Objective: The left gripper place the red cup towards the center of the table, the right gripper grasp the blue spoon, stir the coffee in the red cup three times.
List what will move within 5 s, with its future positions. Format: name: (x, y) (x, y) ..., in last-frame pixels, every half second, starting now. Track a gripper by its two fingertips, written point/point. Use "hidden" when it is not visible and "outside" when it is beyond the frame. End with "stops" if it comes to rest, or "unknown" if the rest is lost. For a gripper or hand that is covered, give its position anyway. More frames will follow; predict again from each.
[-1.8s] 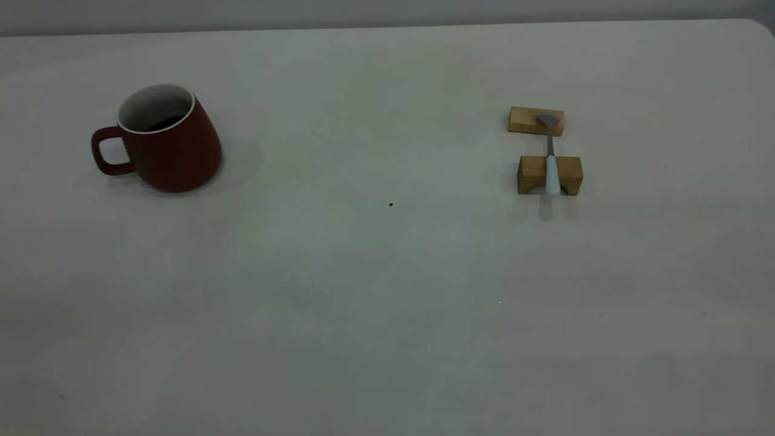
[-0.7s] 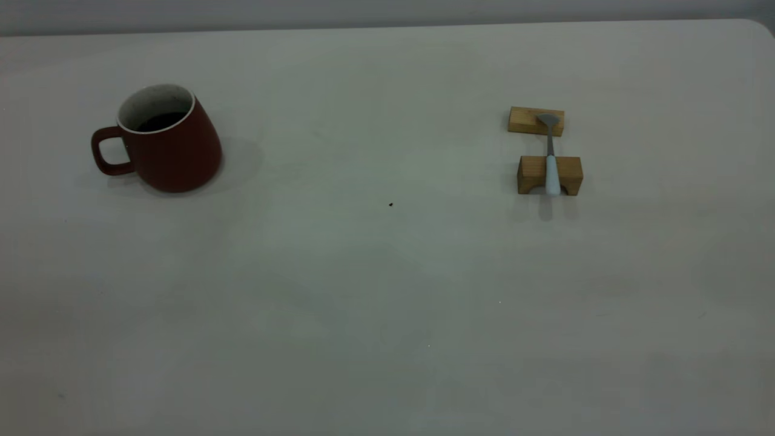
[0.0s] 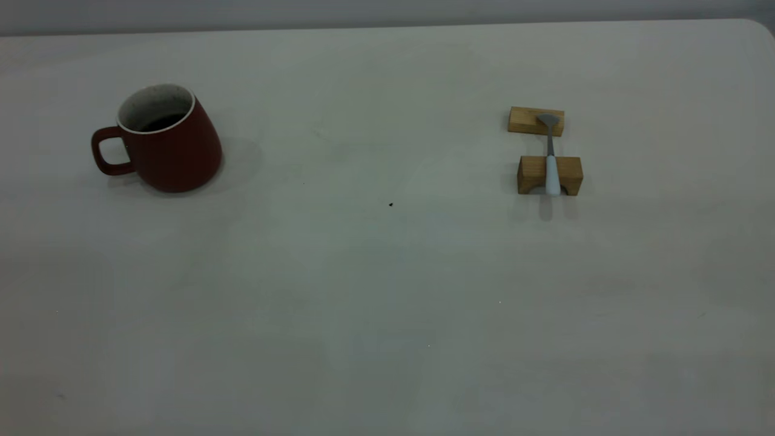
red cup of coffee: (163, 138) (163, 138) (163, 138) (163, 138) (174, 139) (216, 143) (258, 147) (320, 161) stops
robot's left gripper: outside outside outside (52, 82)/(75, 116) (90, 112)/(99, 147) (107, 131)/(111, 146) (200, 134)/(200, 148) (270, 147)/(270, 162) (258, 115)/(265, 158) outside outside

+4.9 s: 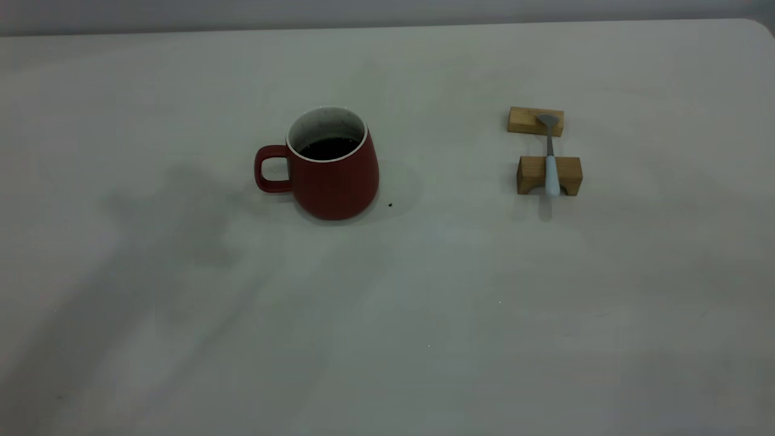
robot's right gripper: outside outside outside outside outside outside outside outside (646, 102)/(716, 99) (559, 162)/(617, 154) (538, 188)/(591, 180)

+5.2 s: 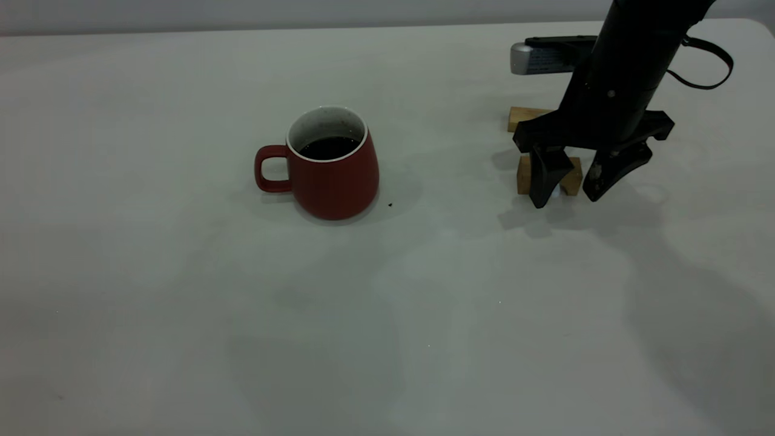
blue-handled spoon: hidden (552, 157) hidden hidden hidden (316, 93) (318, 99) (322, 111) (324, 120) (323, 118) (312, 121)
robot's right gripper: (538, 199)/(589, 191) (553, 190)/(572, 187) (486, 58)/(500, 63) outside outside (281, 4)/(279, 14) (289, 55)/(289, 67) (308, 75)/(307, 83) (311, 77)/(310, 88) (273, 77)/(272, 88) (281, 76)/(280, 87)

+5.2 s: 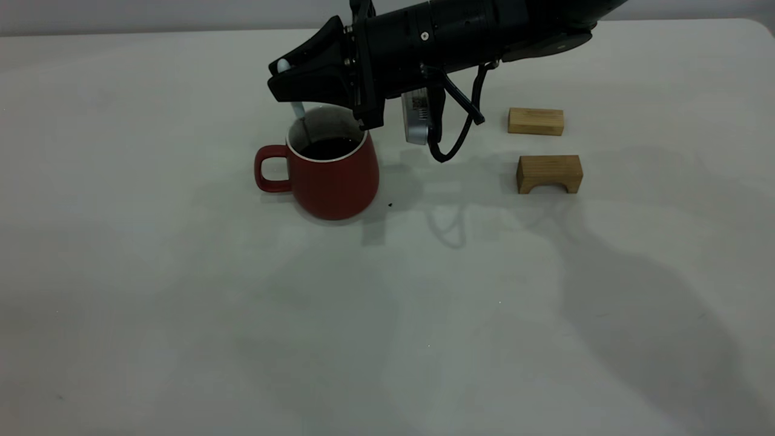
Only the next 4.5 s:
blue-handled spoon: (305, 124) (308, 130) (322, 141) (335, 151) (340, 155) stops
robot's right gripper: (278, 77)/(277, 88) (281, 75)/(279, 94) (273, 65)/(293, 112) outside outside outside outside outside outside outside

